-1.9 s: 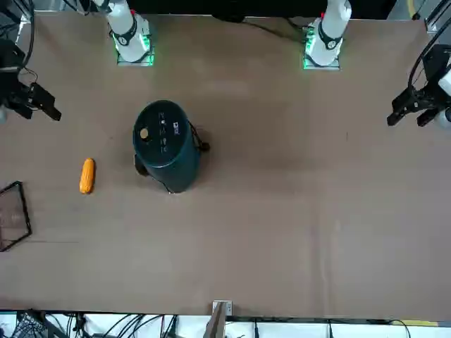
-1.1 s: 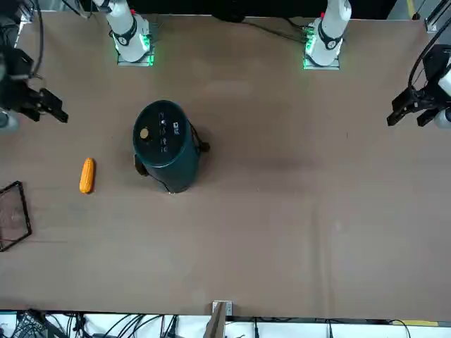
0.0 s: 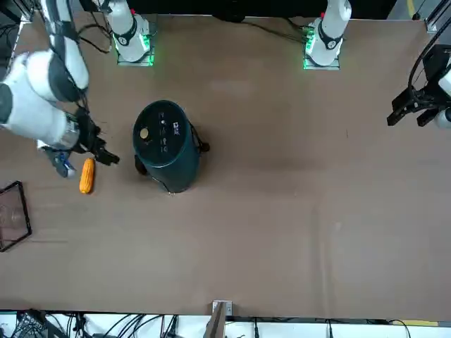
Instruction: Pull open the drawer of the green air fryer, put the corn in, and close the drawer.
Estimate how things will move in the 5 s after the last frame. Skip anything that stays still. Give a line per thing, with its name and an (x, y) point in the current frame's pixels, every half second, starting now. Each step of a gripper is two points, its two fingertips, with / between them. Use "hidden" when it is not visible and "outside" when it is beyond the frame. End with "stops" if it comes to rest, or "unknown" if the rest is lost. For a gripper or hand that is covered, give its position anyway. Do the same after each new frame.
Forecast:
green air fryer drawer: (159, 166) (159, 166) (159, 166) (159, 166) (159, 166) (159, 166) (159, 166) (156, 167) (152, 167) (145, 167) (141, 168)
left gripper: (118, 161)/(104, 144) (130, 170)/(124, 149) (133, 170)/(128, 148) (137, 170)/(131, 147) (140, 169)/(135, 148) (142, 168)/(138, 150) (142, 166)/(140, 157) (137, 167)/(135, 158) (132, 168)/(131, 158) (126, 169)/(125, 159) (121, 172)/(120, 158)

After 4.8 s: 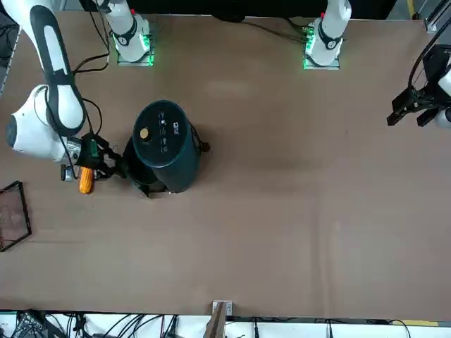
yellow corn cob: (87, 176) (87, 176) (87, 176) (87, 176) (87, 176) (87, 176) (87, 176) (88, 176) (87, 176) (88, 176) (108, 171)
left gripper: (122, 170)/(121, 160) (121, 173)/(118, 157) (117, 176)/(113, 154) (105, 175)/(98, 156) (95, 170)/(84, 160) (92, 168)/(85, 165) (91, 172)/(87, 169) (94, 175)/(90, 173) (95, 178)/(92, 175) (97, 179)/(94, 175) (116, 174)/(112, 171)

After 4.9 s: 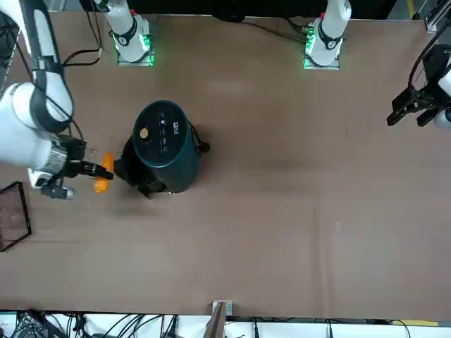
yellow corn cob: (104, 173) (118, 167) (133, 161) (142, 167) (146, 171) stops
left gripper: (113, 176)/(109, 173) (125, 170)/(122, 167) (138, 163)/(136, 161) (133, 161)/(130, 160) (123, 161)/(115, 157) (116, 167)/(104, 155) (111, 174)/(105, 155) (111, 178)/(107, 156) (114, 179)/(111, 157) (117, 180)/(114, 158) (121, 180)/(118, 159)

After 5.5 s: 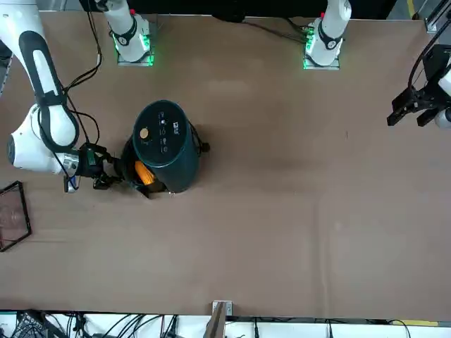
green air fryer drawer: (141, 168) (142, 169) (143, 169) (147, 169) (149, 168) stops
left gripper: (122, 179)/(119, 161) (123, 175)/(121, 165) (124, 175)/(123, 165) (128, 175)/(127, 165) (131, 174)/(130, 163) stops

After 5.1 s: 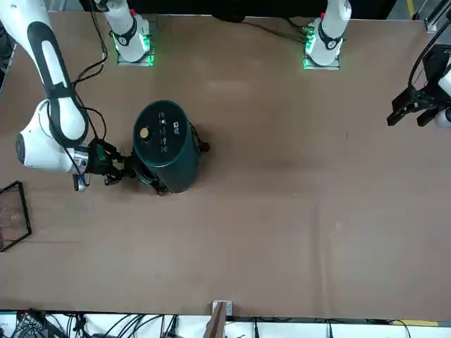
left gripper: (133, 172)/(131, 161) (133, 172)/(132, 161) (137, 171)/(135, 160) (141, 171)/(140, 160) (143, 171)/(142, 161) (143, 176)/(140, 160) (133, 177)/(128, 156) (114, 171)/(105, 151) (91, 163)/(76, 150) (69, 151)/(47, 148) (60, 144)/(32, 143)

